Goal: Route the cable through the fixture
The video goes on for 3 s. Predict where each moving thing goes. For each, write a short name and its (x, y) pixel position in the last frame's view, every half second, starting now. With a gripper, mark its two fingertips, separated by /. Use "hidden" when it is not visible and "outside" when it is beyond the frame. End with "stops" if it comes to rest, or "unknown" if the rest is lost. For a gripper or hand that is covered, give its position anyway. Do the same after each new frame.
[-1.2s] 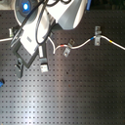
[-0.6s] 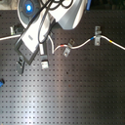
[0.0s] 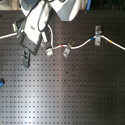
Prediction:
white cable with colored bands: (58, 46) (57, 47) (57, 46) (57, 45) (58, 44) (59, 44) (59, 43)
robot's right gripper: (46, 25)/(46, 24) (44, 22)/(44, 21) (41, 19)/(42, 19) (40, 18)/(41, 17) (40, 17)/(41, 16) (39, 16)/(39, 16) (39, 21)/(40, 21)

